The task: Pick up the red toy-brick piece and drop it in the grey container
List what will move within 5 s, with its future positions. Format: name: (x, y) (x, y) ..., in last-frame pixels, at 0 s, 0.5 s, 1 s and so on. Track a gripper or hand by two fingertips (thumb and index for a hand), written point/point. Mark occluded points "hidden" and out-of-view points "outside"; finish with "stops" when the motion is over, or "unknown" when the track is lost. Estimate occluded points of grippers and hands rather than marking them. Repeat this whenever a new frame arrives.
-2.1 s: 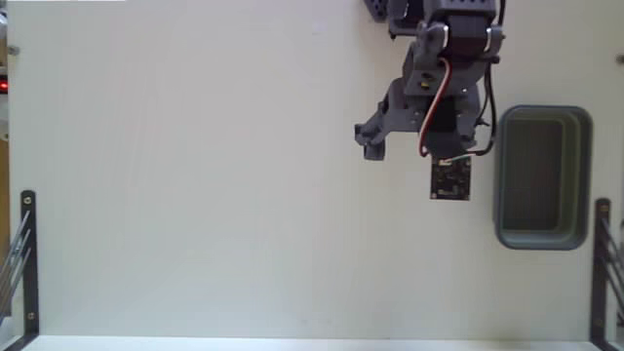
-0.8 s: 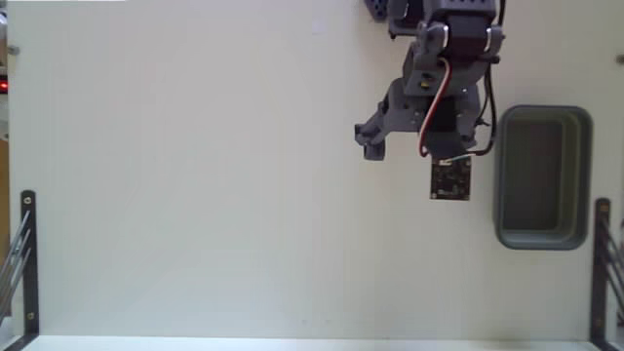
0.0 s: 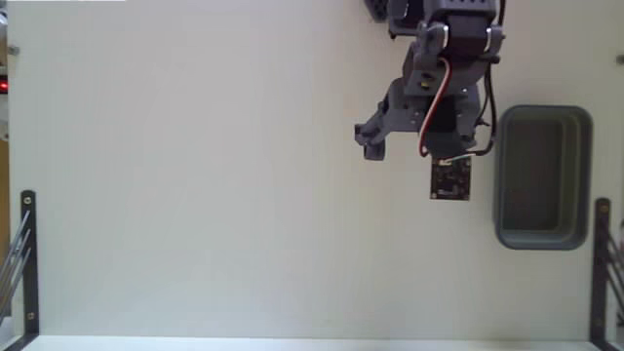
red toy-brick piece: hidden (215, 92) (270, 200) stops
human hand: outside (237, 86)/(195, 101) (288, 195)/(261, 225) outside outside outside outside outside outside outside outside

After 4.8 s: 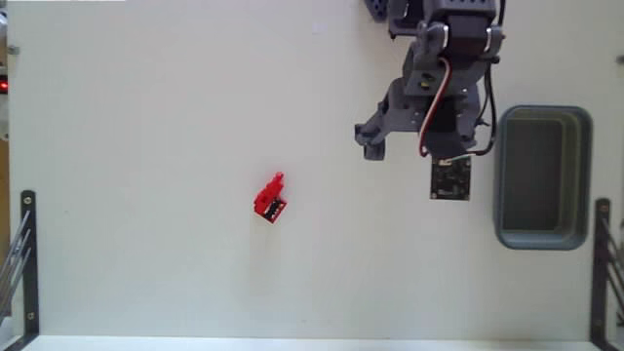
gripper: (427, 151)/(426, 72) (427, 151)/(426, 72) (427, 151)/(426, 72) (427, 151)/(426, 72) (427, 151)/(426, 72) (427, 151)/(426, 72) (427, 151)/(426, 72) (427, 151)/(426, 72) (421, 151)/(424, 72) (378, 144)/(402, 71) (342, 129)/(384, 65)

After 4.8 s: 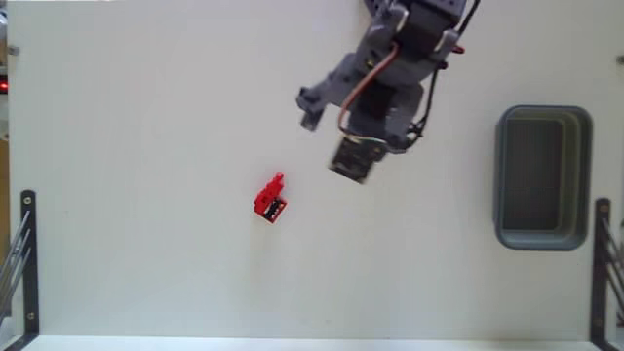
gripper: (356, 135)/(391, 68) (332, 123)/(379, 63) (332, 123)/(378, 63) (327, 130)/(374, 69) (314, 149)/(362, 87) (302, 168)/(350, 105) (290, 186)/(339, 122) (282, 198)/(331, 135) (273, 213)/(322, 149) (271, 216)/(320, 152) (278, 220)/(325, 155)

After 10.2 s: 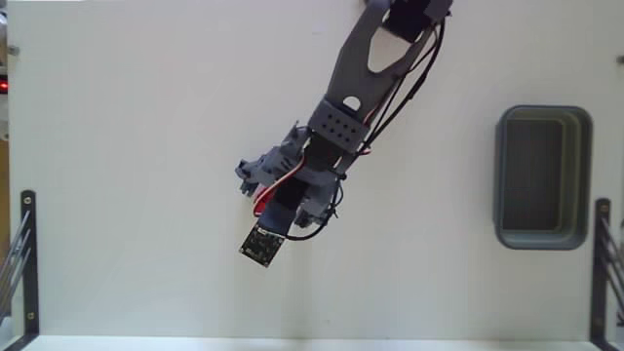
gripper: (280, 221)/(323, 159) (280, 221)/(323, 159) (280, 221)/(322, 161) (279, 222)/(320, 164) (279, 222)/(317, 167) (279, 222)/(315, 171) (279, 223)/(313, 174) (279, 223)/(310, 178) (279, 223)/(308, 181) (278, 224)/(305, 185) (278, 224)/(303, 189)

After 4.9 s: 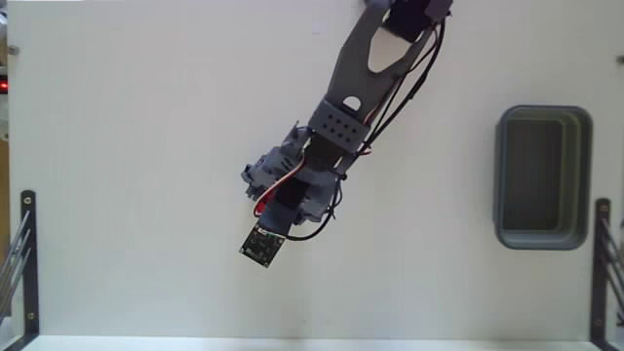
red toy-brick piece: (271, 199) (272, 199) (273, 200) (273, 200) (273, 200) (273, 200) (273, 200) (272, 203) (271, 208) (270, 213) (269, 215)
gripper: (278, 224)/(303, 188) (278, 224)/(301, 192) (278, 225)/(298, 195) (278, 225)/(295, 199) (277, 225)/(293, 202) (277, 225)/(292, 203) (277, 224)/(293, 202) (277, 227)/(293, 204) (275, 234)/(291, 210) stops

